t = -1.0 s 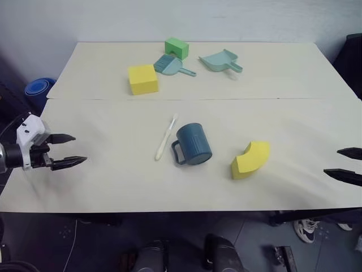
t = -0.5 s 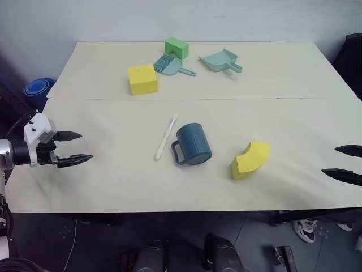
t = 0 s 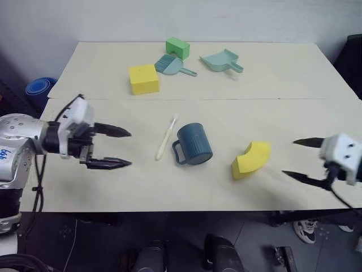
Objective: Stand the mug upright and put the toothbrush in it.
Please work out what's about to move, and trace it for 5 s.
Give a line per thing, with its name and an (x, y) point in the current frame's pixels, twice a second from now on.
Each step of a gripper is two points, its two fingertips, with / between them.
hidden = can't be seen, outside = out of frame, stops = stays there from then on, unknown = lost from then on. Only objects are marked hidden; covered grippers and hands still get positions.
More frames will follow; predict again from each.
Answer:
yellow curved block: (251, 160) (251, 160) (303, 154) (344, 148) (343, 148) (344, 147) (341, 145) stops
blue mug: (193, 144) (193, 144) (193, 144) (193, 144) (192, 143) (191, 143) (201, 137) (208, 132) (209, 131) (210, 130) (209, 121)
left gripper: (132, 135)/(132, 163) (173, 143)/(165, 177) (179, 138)/(173, 173) (185, 134)/(179, 169) (142, 128)/(145, 158) (122, 125)/(127, 151) (140, 133)/(141, 162) (149, 136)/(149, 165) (153, 133)/(152, 163) (155, 130)/(154, 160) (156, 124)/(158, 153)
right gripper: (292, 142)/(281, 171) (249, 150)/(245, 175) (302, 146)/(297, 164) (347, 141)/(340, 157) (283, 88)/(260, 108) (185, 137)/(173, 149) (180, 147)/(169, 163) (189, 144)/(183, 159) (195, 147)/(191, 159) (198, 143)/(194, 148) (196, 129)/(191, 132)

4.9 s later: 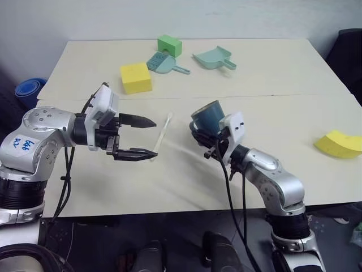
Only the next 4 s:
yellow curved block: (339, 144) (340, 145) (340, 146) (346, 151) (350, 155) (353, 158) stops
blue mug: (209, 120) (208, 123) (215, 131) (223, 135) (227, 135) (230, 136) stops
white toothbrush: (161, 137) (162, 137) (162, 137) (168, 136) (171, 136) (174, 135) (190, 125) (216, 108) (243, 91)
left gripper: (157, 125)/(158, 154) (154, 121)/(156, 150) (159, 122)/(160, 150) (152, 114)/(164, 131) (164, 124)/(174, 130) (172, 128)/(184, 132) (191, 119)/(198, 121) (217, 100)/(223, 102) (243, 81)/(248, 84)
right gripper: (196, 129)/(191, 133) (195, 129)/(190, 131) (201, 140)/(186, 149) (240, 140)/(221, 161) (280, 139)/(265, 175) (286, 136)/(271, 177) (293, 135)/(275, 173) (303, 136)/(282, 170) (313, 136)/(288, 166)

